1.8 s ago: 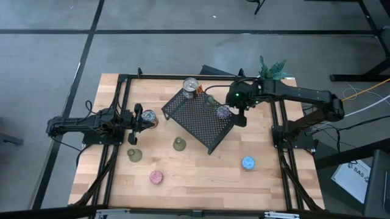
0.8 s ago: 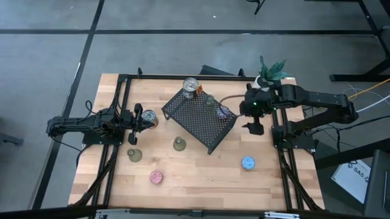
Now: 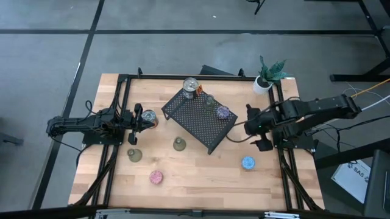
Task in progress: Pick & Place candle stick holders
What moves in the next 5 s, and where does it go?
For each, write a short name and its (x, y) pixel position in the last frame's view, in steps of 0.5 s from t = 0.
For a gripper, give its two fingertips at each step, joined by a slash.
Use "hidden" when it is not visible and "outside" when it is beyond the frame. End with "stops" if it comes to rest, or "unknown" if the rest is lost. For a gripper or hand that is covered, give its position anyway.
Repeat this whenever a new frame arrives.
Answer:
robot's right gripper: (251, 144)/(246, 128) (249, 153)/(245, 138) (249, 162)/(242, 147) (251, 165)/(243, 148) (249, 169)/(242, 152) (252, 168)/(246, 152) (252, 170)/(246, 155) stops

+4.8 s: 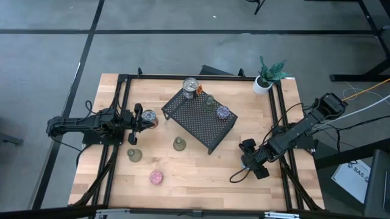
blue patterned round tin: (248, 162) (247, 163) (244, 162) (235, 149) (226, 137) (218, 127) (215, 124) stops
robot's right gripper: (249, 169)/(245, 157) (248, 170)/(244, 158) (249, 170)/(243, 158) (243, 162)/(235, 149) (228, 148)/(220, 135) (219, 133)/(211, 122) (217, 130)/(210, 119) (217, 129)/(211, 118) (217, 129)/(210, 117) (217, 129)/(210, 115) (213, 137)/(205, 123)

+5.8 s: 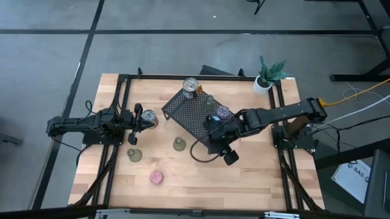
robot's right gripper: (210, 153)/(206, 146) (215, 135)/(214, 130) (228, 129)/(227, 126) (235, 127)/(235, 125) (240, 126)/(240, 126) (242, 127)/(241, 126) (242, 127)/(242, 126) (244, 128)/(243, 128) stops

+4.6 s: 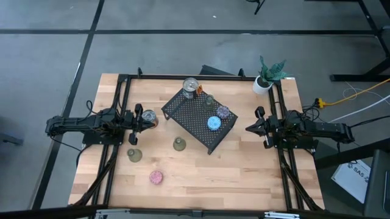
robot's left gripper: (155, 125)/(155, 125) (155, 125)/(155, 125) (155, 125)/(155, 125) (155, 125)/(155, 125) (155, 125)/(155, 125) (155, 125)/(155, 125) (155, 125)/(155, 125) (155, 124)/(155, 124) (152, 122)/(152, 122) (147, 117)/(147, 117) (149, 111)/(149, 111)

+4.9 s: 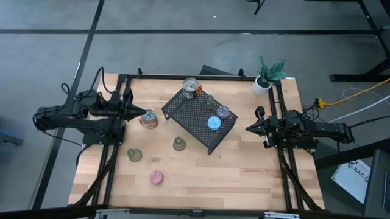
robot's left gripper: (147, 111)/(147, 111) (156, 112)/(156, 112) (157, 118)/(157, 118) (151, 110)/(152, 113) (146, 108)/(149, 115) (146, 107)/(150, 115) (145, 104)/(150, 116) (145, 105)/(152, 117) (145, 107)/(151, 120) stops

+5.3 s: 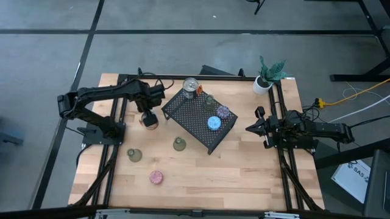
orange can with silver top: (149, 120) (150, 120) (150, 120) (149, 120) (149, 120) (149, 120) (149, 120) (148, 120) (146, 119) (144, 116) (145, 114)

